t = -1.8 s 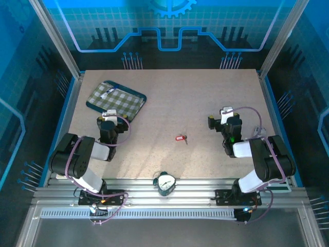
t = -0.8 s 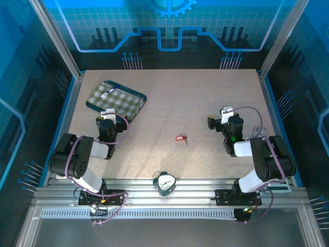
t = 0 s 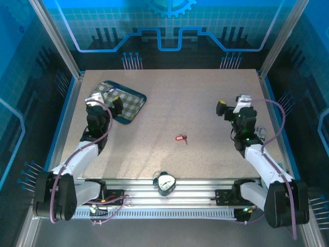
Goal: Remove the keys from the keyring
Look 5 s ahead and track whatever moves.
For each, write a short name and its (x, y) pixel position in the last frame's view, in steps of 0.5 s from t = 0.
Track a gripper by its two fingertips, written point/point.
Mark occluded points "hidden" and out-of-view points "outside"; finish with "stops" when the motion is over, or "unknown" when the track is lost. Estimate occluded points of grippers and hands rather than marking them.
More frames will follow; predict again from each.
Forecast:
robot's left gripper: (97, 102)/(116, 98) (144, 104)/(152, 106) (175, 126)/(180, 134) (180, 133)/(180, 143) (183, 135)/(182, 143) (183, 136)/(182, 141) (183, 136)/(183, 137) (182, 135)/(182, 139) (179, 134)/(179, 139) stops
robot's right gripper: (222, 102)/(241, 104) (223, 109)/(231, 114) (219, 122)/(227, 128) (218, 125)/(227, 130) stops

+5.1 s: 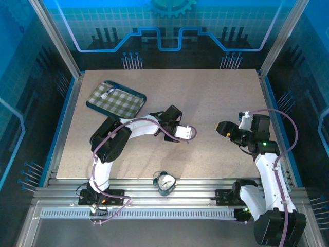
robot's left gripper: (180, 133)/(179, 139) (182, 132)/(181, 139) (183, 134)/(182, 140) (184, 135)/(182, 141) (185, 136)/(182, 142) (185, 135)/(183, 142) (186, 137)/(183, 144) (186, 138)/(184, 145) (185, 140)/(184, 143) (185, 141)/(184, 142) (186, 136)/(185, 137)

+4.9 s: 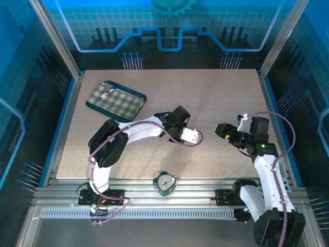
keyring with keys and red tag: hidden hidden (182, 126) hidden hidden (181, 139) (183, 140) (186, 141) (186, 141) (187, 140) (189, 137)
robot's left gripper: (186, 137)/(185, 138) (185, 130)/(185, 130) (181, 122)/(181, 122) (181, 123)/(181, 123) (177, 138)/(177, 138) (187, 133)/(186, 137) (184, 127)/(184, 134) (169, 126)/(173, 134) (162, 126)/(167, 133) stops
robot's right gripper: (215, 128)/(223, 134) (212, 129)/(219, 133) (201, 124)/(208, 124) (199, 125)/(206, 124) (207, 130)/(215, 131) (209, 132)/(216, 134) (208, 133)/(214, 135) (190, 134)/(199, 133) (183, 140)/(193, 135) (183, 140)/(191, 135) (189, 132)/(192, 132)

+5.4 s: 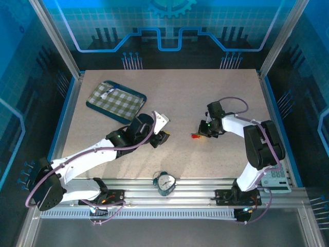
keyring with keys and red tag: (196, 136) (191, 135) (186, 134) (186, 134) hidden hidden hidden hidden (186, 128) (186, 119) (186, 118)
robot's left gripper: (162, 127)/(168, 133) (163, 128)/(169, 134) (170, 132)/(175, 138) (184, 134)/(191, 141) (191, 138)/(197, 145) (188, 137)/(192, 142) (190, 138)/(190, 138) (187, 128)/(187, 128) (188, 122)/(188, 123) (182, 115)/(182, 115) (185, 114)/(185, 114)
robot's right gripper: (200, 133)/(201, 134) (193, 135)/(195, 137) (196, 137)/(200, 141) (215, 135)/(219, 141) (218, 134)/(222, 140) (219, 134)/(222, 140) (220, 133)/(223, 139) (219, 136)/(223, 142) (207, 127)/(212, 129) (199, 116)/(202, 114) (191, 115)/(193, 111)

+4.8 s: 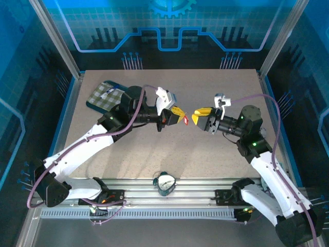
robot's left gripper: (184, 114)/(184, 115) (186, 112)/(186, 113) (186, 113)/(186, 113) (185, 112)/(186, 116) (185, 112)/(186, 118) (186, 113)/(187, 120) (188, 115)/(188, 117) (188, 114)/(188, 117) (186, 115)/(186, 116) (181, 106)/(181, 107) (183, 107)/(182, 107)
robot's right gripper: (193, 116)/(195, 112) (189, 114)/(190, 113) (190, 113)/(190, 113) (190, 113)/(190, 113) (191, 112)/(191, 112) (190, 114)/(190, 114) (190, 116)/(190, 116) (190, 116)/(190, 116) (190, 115)/(190, 115) (195, 115)/(197, 106) (188, 120)/(189, 110)

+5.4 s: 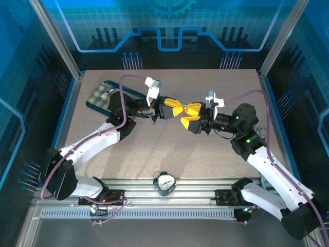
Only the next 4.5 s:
robot's right gripper: (182, 118)/(184, 110) (183, 114)/(184, 110) (186, 114)/(186, 112) (187, 114)/(187, 113) (183, 117)/(186, 111) (181, 118)/(183, 111) (181, 113)/(182, 111) (183, 113)/(184, 111) (186, 109)/(188, 107) (180, 112)/(183, 106)

